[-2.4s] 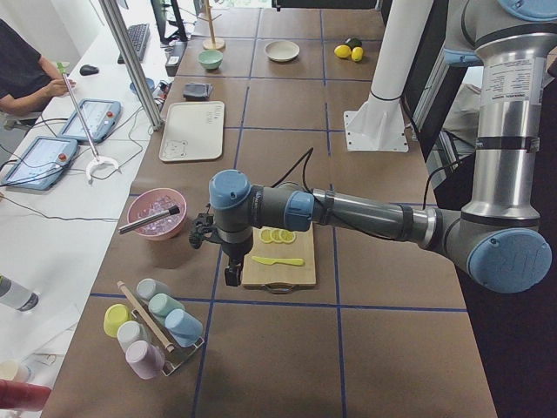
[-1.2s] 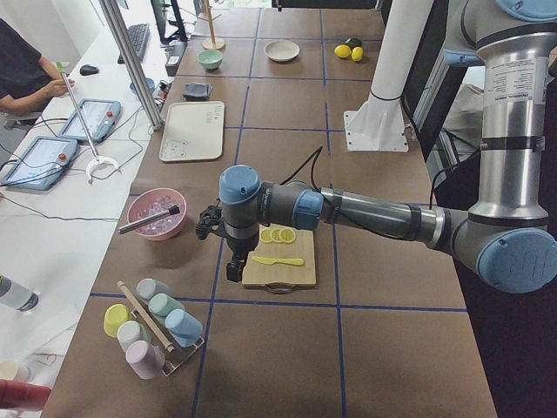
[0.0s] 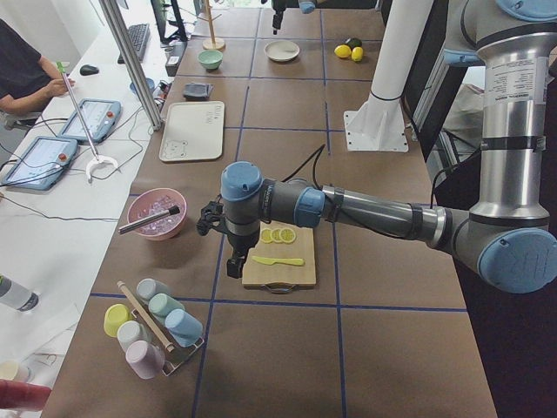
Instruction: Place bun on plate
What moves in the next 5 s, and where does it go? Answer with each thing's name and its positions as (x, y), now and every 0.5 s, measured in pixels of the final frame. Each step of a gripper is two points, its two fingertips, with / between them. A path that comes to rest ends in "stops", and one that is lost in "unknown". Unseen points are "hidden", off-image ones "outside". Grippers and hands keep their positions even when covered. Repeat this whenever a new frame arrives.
cream round plate: (282, 50) (282, 50) (282, 50) (281, 50) (278, 50) (276, 51) (270, 74) (266, 96) (268, 107) (269, 117) (271, 125)
robot's right gripper: (274, 34)/(277, 29) (280, 45)/(283, 40) (283, 45)/(286, 40) (284, 45)/(286, 42) (285, 45)/(285, 44) (278, 42)/(278, 42) (272, 58)/(272, 58) (272, 87)/(272, 87) (275, 108)/(275, 108) (277, 112)/(278, 110) (267, 76)/(273, 73)

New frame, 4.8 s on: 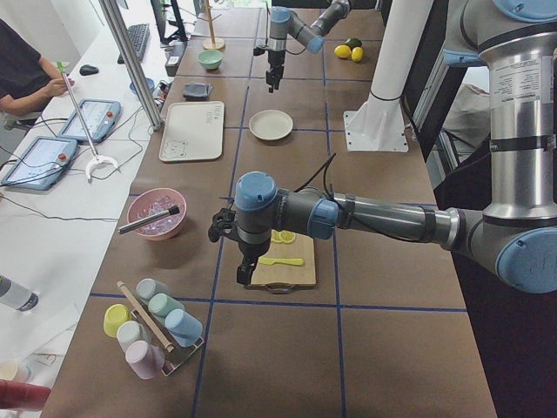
small white bun: hidden hidden (278, 214) (278, 214) (278, 214) (277, 208) (273, 186) (275, 155) (284, 120) (283, 118) (281, 124)
robot's left gripper: (248, 281)/(260, 254) (259, 243)/(269, 219) (269, 216)/(278, 197) (273, 217)/(281, 199) (270, 224)/(278, 206) (270, 223)/(277, 209) (271, 210)/(273, 206) (269, 153)/(270, 150) (284, 121)/(284, 119) (281, 121)/(280, 119) (277, 125)/(277, 122)
robot's right gripper: (270, 94)/(275, 92) (264, 48)/(272, 44) (270, 31)/(274, 26) stops

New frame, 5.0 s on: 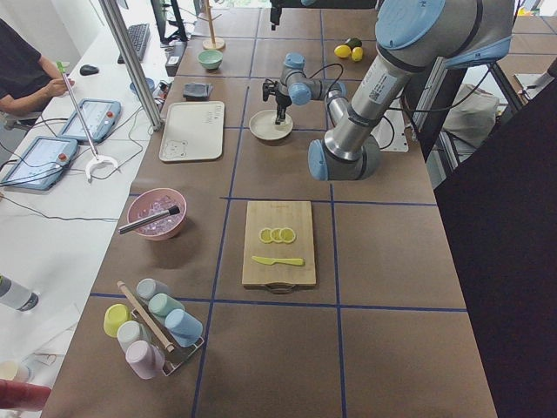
robot's left gripper: (278, 125)/(277, 122) (276, 126)/(276, 123) (276, 129)/(276, 117) (274, 122)/(275, 108) (261, 138)/(266, 122) (238, 196)/(249, 175) (236, 249)/(245, 221) (250, 281)/(261, 250) (255, 284)/(264, 254) (255, 288)/(264, 257) (256, 291)/(265, 260)
robot's right gripper: (272, 30)/(276, 25) (272, 30)/(276, 26) (272, 31)/(276, 26) (272, 30)/(276, 25) (271, 18)/(274, 12) (277, 6)/outside (283, 2)/outside (286, 2)/outside stops

